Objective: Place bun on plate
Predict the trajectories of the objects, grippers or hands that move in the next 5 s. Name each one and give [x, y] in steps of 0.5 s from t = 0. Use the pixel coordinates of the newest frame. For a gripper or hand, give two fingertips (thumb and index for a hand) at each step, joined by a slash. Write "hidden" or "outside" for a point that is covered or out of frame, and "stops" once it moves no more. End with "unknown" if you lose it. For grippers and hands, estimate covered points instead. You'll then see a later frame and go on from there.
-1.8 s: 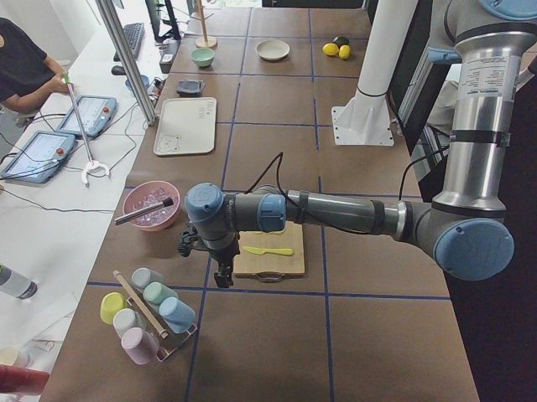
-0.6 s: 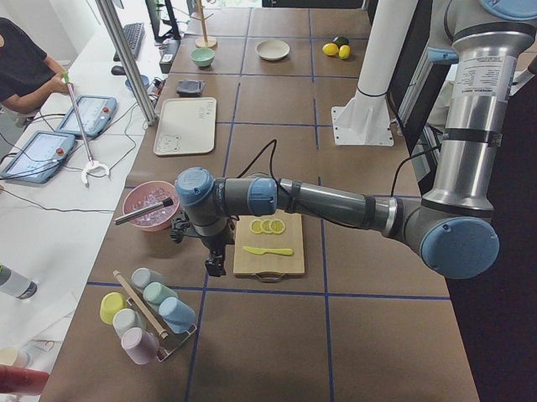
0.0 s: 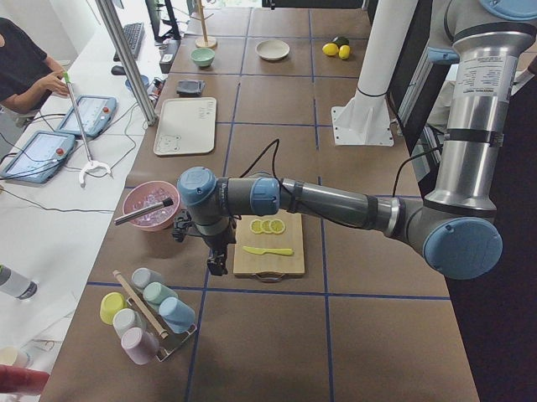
cream round plate: [273, 49] [273, 49] [273, 49] [273, 49] [273, 49] [273, 49] [269, 52] [265, 56] [263, 76] [261, 95] [258, 113]
person's hand: [63, 72]/[68, 85] [8, 45]/[14, 41] [1, 45]/[5, 39] stops
robot's left gripper: [224, 273]/[233, 245] [226, 272]/[234, 244] [228, 265]/[236, 237] [228, 264]/[236, 236] [228, 263]/[236, 235] [228, 262]/[236, 234] [228, 261]/[236, 234] [229, 261]/[237, 234] [235, 264]/[243, 237] stops
robot's right gripper: [273, 12]/[269, 6] [269, 21]/[268, 15] [267, 32]/[268, 26] [267, 41]/[268, 36] [269, 44]/[270, 39] [271, 47]/[271, 43] [272, 46]/[272, 46] [264, 50]/[264, 50] [256, 74]/[256, 74] [261, 98]/[261, 98] [264, 105]/[264, 105]

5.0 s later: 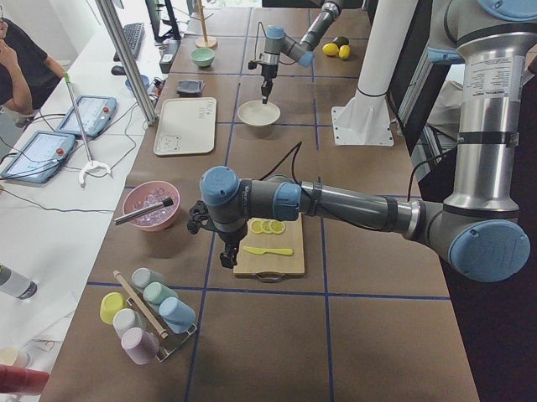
small white bun: hidden hidden hidden hidden [267, 203] [267, 203] [267, 203] [267, 203] [265, 194] [261, 179] [257, 163]
robot's left gripper: [234, 263]/[243, 236] [234, 263]/[244, 236] [233, 259]/[243, 232] [238, 233]/[246, 209] [249, 215]/[259, 196] [257, 210]/[269, 194] [262, 210]/[274, 194] [261, 209]/[273, 194] [263, 209]/[272, 197] [265, 205]/[269, 199] [261, 173]/[263, 169]
robot's right gripper: [264, 105]/[264, 105] [263, 106]/[265, 104] [258, 89]/[264, 85] [259, 56]/[264, 52] [261, 33]/[264, 30] [265, 28]/[267, 25] stops

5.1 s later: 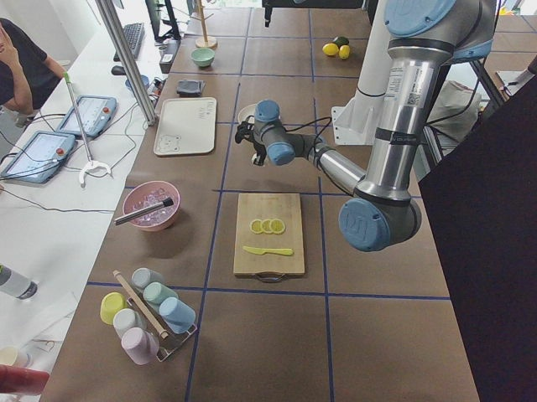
small white bun: [257, 160] [269, 126] [265, 120] [259, 117] [259, 117] [260, 118] [261, 118] hidden hidden hidden hidden
robot's left gripper: [261, 164]/[263, 160] [271, 129]/[272, 124] [266, 117]/[267, 114] [259, 120]/[259, 117] [262, 123]/[262, 119] [262, 124]/[263, 119] [260, 125]/[263, 113] [259, 141]/[265, 127] [248, 182]/[260, 166] [226, 251]/[242, 229] [226, 292]/[240, 264]
robot's right gripper: [266, 29]/[268, 25] [267, 29]/[268, 25] [267, 29]/[268, 25] [267, 29]/[268, 25] [267, 29]/[268, 25] [267, 29]/[268, 25] [267, 29]/[268, 25] [268, 27]/[268, 22] [267, 22]/[267, 17] [271, 13]/[269, 8] [275, 10]/[272, 5]

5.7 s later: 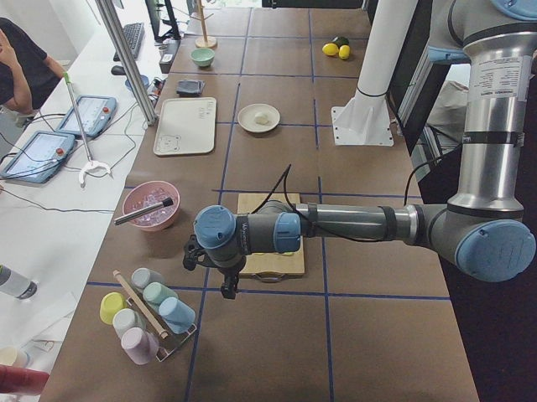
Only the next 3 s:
robot's left gripper: [234, 291]/[241, 260] [233, 288]/[241, 258] [234, 283]/[243, 254] [238, 284]/[247, 254] [239, 281]/[248, 251] [240, 275]/[250, 246] [249, 276]/[259, 247]

